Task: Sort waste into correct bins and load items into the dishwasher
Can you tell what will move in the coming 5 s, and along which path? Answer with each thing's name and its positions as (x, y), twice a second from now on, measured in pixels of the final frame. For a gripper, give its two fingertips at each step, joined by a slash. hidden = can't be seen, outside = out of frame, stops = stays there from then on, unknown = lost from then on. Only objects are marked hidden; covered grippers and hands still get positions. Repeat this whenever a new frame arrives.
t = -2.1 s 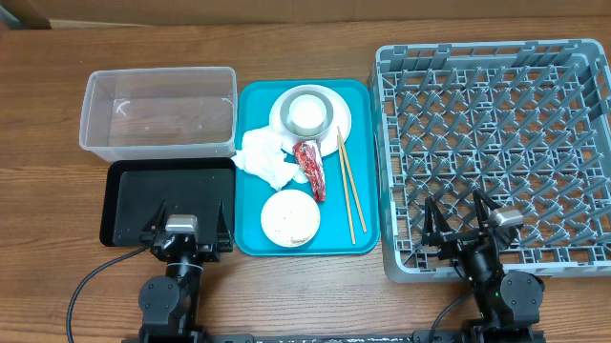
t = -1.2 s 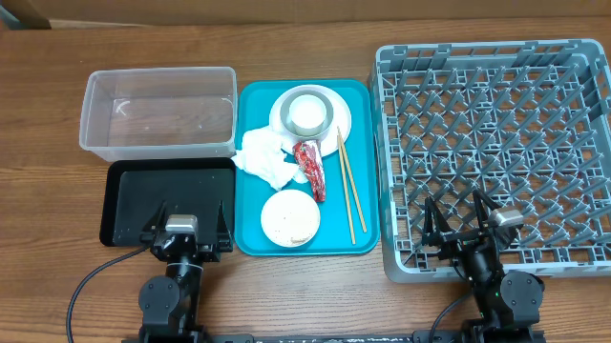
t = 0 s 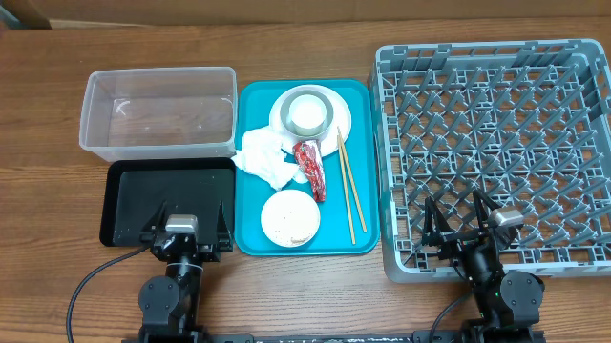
crumpled white napkin: (267, 158) (267, 158) (267, 158) (267, 158) (267, 158) (267, 158) (267, 158) (269, 159) (270, 160) (271, 157) (267, 116)
robot's left gripper: (169, 201)/(221, 202) (169, 201)/(221, 202) (193, 200)/(240, 207) (209, 200)/(252, 217) (202, 173)/(251, 173) (230, 153)/(230, 153) (246, 163)/(263, 159) (264, 165)/(290, 160) (266, 176)/(290, 172) (277, 172)/(277, 172) (277, 115)/(277, 115)

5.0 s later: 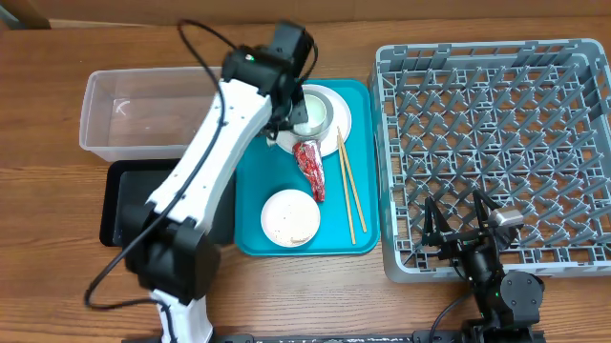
crumpled white napkin: (267, 116) hidden hidden hidden (164, 126) stops
robot's left gripper: (279, 120)/(279, 120) (196, 94)/(196, 94) (165, 107)/(165, 107) (166, 117)/(175, 114) (168, 125)/(196, 116) (243, 137)/(276, 133) (327, 186)/(362, 191) (340, 213)/(400, 232) (340, 206)/(399, 224) stops

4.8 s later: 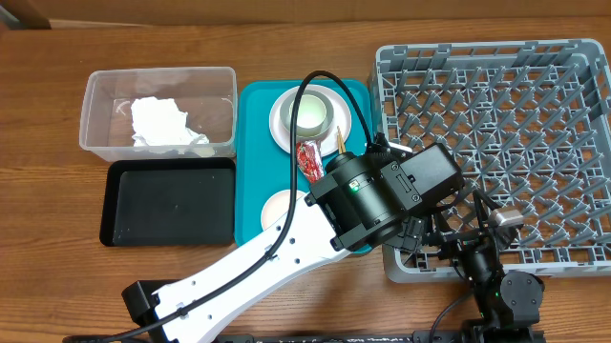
red foil wrapper: (310, 169) (310, 169) (310, 169) (310, 169) (310, 169) (310, 169) (310, 169) (310, 169) (309, 151) (308, 134) (262, 126)
robot's left gripper: (340, 205)/(399, 224) (340, 205)/(399, 224) (340, 206)/(399, 224) (354, 226)/(415, 242) (348, 207)/(382, 212) (297, 173)/(339, 166) (306, 178)/(335, 176) (311, 184)/(331, 183) (317, 186)/(318, 186) (311, 167)/(311, 167) (238, 121)/(238, 121)

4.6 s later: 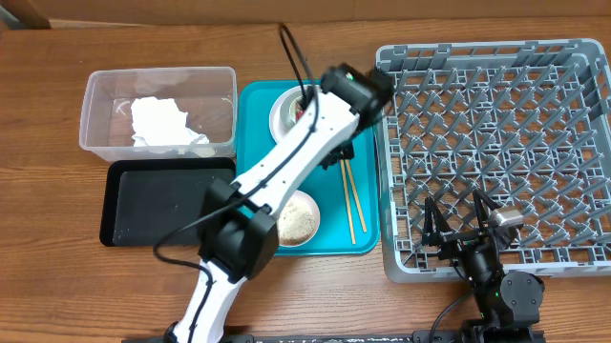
red foil wrapper: (307, 131) (251, 125) (195, 120) (219, 122) stops
small white bowl: (290, 218) (290, 218) (290, 218) (290, 218) (290, 218) (290, 218) (290, 218) (290, 218) (287, 222) (260, 211) (223, 195)
white rice: (291, 222) (291, 222) (291, 222) (291, 222) (291, 222) (291, 222) (291, 222) (291, 222) (288, 226) (261, 216) (222, 204)
robot's left gripper: (306, 160)/(306, 160) (216, 118)/(216, 118) (163, 124)/(188, 105) (217, 133)/(240, 122) (297, 175)/(320, 174) (321, 230)/(342, 235) (314, 227)/(329, 229) (310, 231)/(317, 232) (313, 230)/(313, 230) (292, 216)/(292, 216) (234, 180)/(234, 180)

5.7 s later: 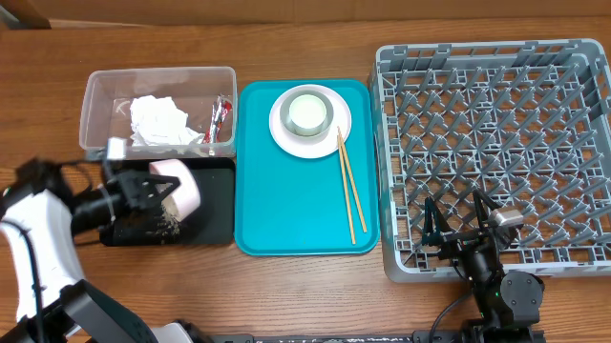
small white bowl: (177, 188) (168, 181) (159, 175) (159, 169) (165, 162) (212, 186) (267, 203) (295, 218) (303, 222) stops
white rice: (169, 210) (164, 212) (159, 214) stops
robot's left gripper: (177, 180)/(177, 180) (160, 178)/(160, 178) (158, 175)/(159, 175) (157, 163)/(157, 163) (161, 161)/(161, 161) (212, 176)/(212, 176) (295, 195)/(296, 195) (316, 214)/(321, 214) (278, 187)/(316, 188) (169, 148)/(219, 130) (150, 150)/(199, 129)

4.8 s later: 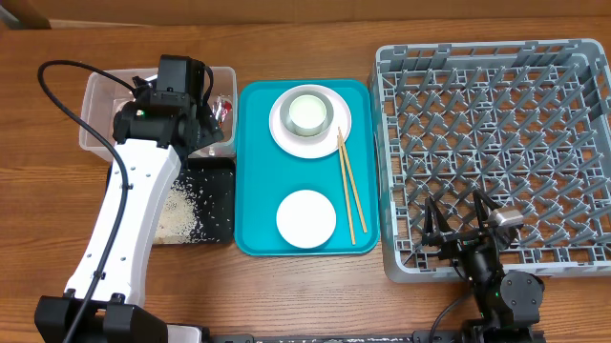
wooden chopstick: (347, 190) (347, 190) (347, 190) (347, 190) (347, 190) (347, 190) (347, 190) (347, 190) (346, 190) (344, 193) (346, 166)
robot's right gripper: (428, 199)/(474, 190) (428, 199)/(474, 190) (408, 214)/(439, 200) (458, 204)/(498, 218) (443, 138)/(485, 163) (403, 159)/(403, 160) (353, 180)/(356, 180) (343, 172)/(350, 172) (340, 189)/(353, 187) (335, 199)/(348, 196) (347, 184)/(348, 184)

